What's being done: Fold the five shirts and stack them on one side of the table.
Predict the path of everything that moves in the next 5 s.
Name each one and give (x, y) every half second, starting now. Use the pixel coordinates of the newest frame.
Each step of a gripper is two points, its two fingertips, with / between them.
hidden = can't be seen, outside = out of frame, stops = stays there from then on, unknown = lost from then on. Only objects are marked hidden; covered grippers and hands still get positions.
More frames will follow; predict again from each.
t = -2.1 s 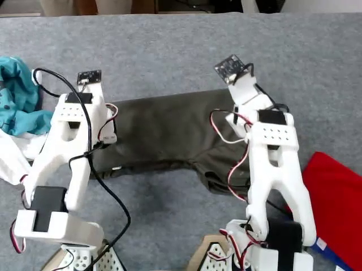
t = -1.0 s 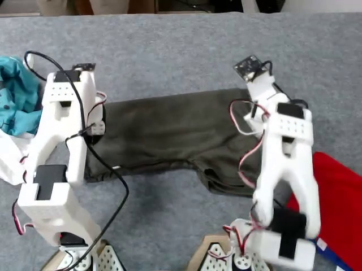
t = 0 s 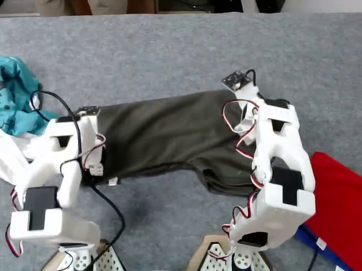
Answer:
dark olive green shirt: (171, 138) (170, 139) (170, 139) (170, 139) (170, 139) (170, 139) (164, 134) (160, 131) stops
left gripper: (88, 177)/(94, 177) (83, 157)/(93, 154) (72, 163)/(84, 158) (73, 167)/(84, 162) (73, 170)/(85, 166) (74, 173)/(85, 168) (74, 173)/(85, 168) (74, 173)/(85, 168) (75, 169)/(90, 163) (78, 165)/(96, 157) (78, 158)/(98, 150)
right gripper: (250, 141)/(244, 145) (256, 147)/(250, 151) (249, 178)/(245, 193) (242, 178)/(240, 190) (235, 179)/(234, 187) (230, 178)/(229, 184) (231, 141)/(230, 147) (222, 110)/(222, 116) (226, 105)/(224, 110) (234, 104)/(230, 109) (243, 103)/(236, 107)

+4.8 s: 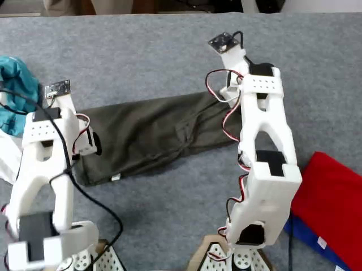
dark olive green shirt: (159, 131) (159, 131) (159, 131) (158, 131) (164, 125) (187, 124) (201, 121) (204, 121) (206, 120) stops
left gripper: (79, 161)/(100, 152) (79, 155)/(95, 149) (80, 151)/(90, 147) (81, 146)/(86, 144) (79, 119)/(85, 118) (146, 114)/(152, 114) (201, 115)/(207, 116) (217, 108)/(222, 108) (215, 101)/(224, 99) (208, 92)/(221, 88) (178, 104)/(192, 99)
right gripper: (240, 104)/(234, 108) (243, 103)/(236, 108) (243, 103)/(236, 108) (244, 103)/(236, 108) (269, 102)/(256, 106) (335, 107)/(319, 105) (344, 104)/(329, 101) (344, 104)/(329, 101) (342, 104)/(327, 101) (340, 104)/(324, 100) (278, 89)/(264, 93)

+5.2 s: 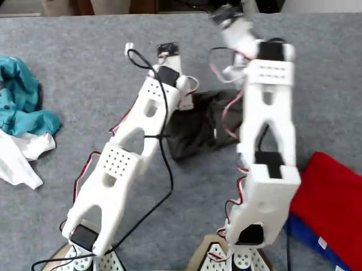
left gripper: (178, 115)/(191, 112) (167, 111)/(175, 108) (147, 98)/(157, 92) (127, 85)/(139, 76) (111, 81)/(123, 70) (101, 83)/(111, 77) (107, 85)/(117, 80) (119, 91)/(129, 86) (128, 98)/(139, 92) (135, 100)/(147, 95) (164, 116)/(176, 112)
right gripper: (249, 82)/(235, 90) (229, 96)/(216, 104) (218, 99)/(206, 106) (207, 101)/(197, 109) (205, 109)/(197, 115) (228, 124)/(223, 128) (246, 127)/(240, 131) (250, 123)/(243, 127) (253, 133)/(246, 136) (259, 122)/(252, 126) (246, 97)/(238, 103)

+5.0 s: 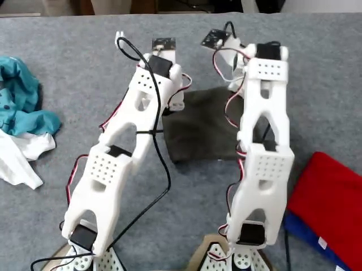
dark olive green shirt: (212, 123) (212, 123) (212, 123) (212, 123) (212, 123) (212, 123) (212, 121) (212, 119) (215, 117) (252, 126) (292, 149)
left gripper: (164, 116)/(176, 112) (165, 125)/(176, 122) (159, 102)/(171, 99) (160, 112)/(173, 107) (161, 111)/(174, 105) (162, 110)/(175, 102) (163, 110)/(174, 105) (165, 110)/(172, 107) (168, 104)/(174, 103) (206, 111)/(212, 110) (246, 129)/(254, 129)
right gripper: (246, 97)/(238, 103) (240, 100)/(232, 106) (249, 89)/(238, 94) (260, 122)/(244, 124) (260, 129)/(244, 130) (258, 132)/(243, 134) (252, 131)/(241, 133) (247, 130)/(239, 132) (249, 123)/(242, 125) (297, 139)/(291, 140) (334, 155)/(328, 156)

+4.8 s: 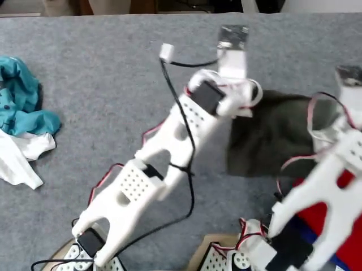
dark olive green shirt: (281, 135) (309, 169) (338, 202) (338, 204) (337, 207) stops
white printed shirt: (18, 156) (18, 156) (18, 156) (18, 156) (18, 156) (18, 156) (18, 156) (18, 157) (17, 157) (20, 150) (20, 148)
left gripper: (235, 119)/(241, 120) (262, 143)/(273, 142) (290, 167)/(305, 165) (266, 141)/(282, 137) (125, 97)/(143, 89) (41, 71)/(59, 60) outside outside outside outside outside
right gripper: (334, 155)/(328, 156) outside outside outside outside (285, 160)/(266, 163) (277, 158)/(259, 163) (277, 158)/(259, 163) (277, 158)/(259, 163) (273, 163)/(256, 169) (273, 165)/(256, 170)

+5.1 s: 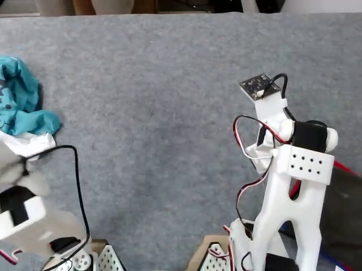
white printed shirt: (20, 148) (20, 148) (20, 148) (20, 143) (31, 133) (38, 129) (37, 130) (36, 131) (45, 132) (84, 138) (124, 145)
left gripper: outside outside outside (0, 121)/(5, 118) (24, 94)/(40, 81) (34, 96)/(56, 78) (12, 133)/(31, 118) (17, 144)/(30, 134) (27, 124)/(36, 118) (64, 110)/(81, 101) (101, 96)/(127, 84)
right gripper: (273, 165)/(256, 171) (273, 162)/(256, 168) (273, 162)/(256, 168) (273, 162)/(256, 168) (273, 162)/(256, 168) (273, 162)/(256, 168) (271, 162)/(254, 168) (263, 161)/(246, 167) (262, 161)/(245, 167) (265, 161)/(249, 167) (269, 161)/(253, 166)

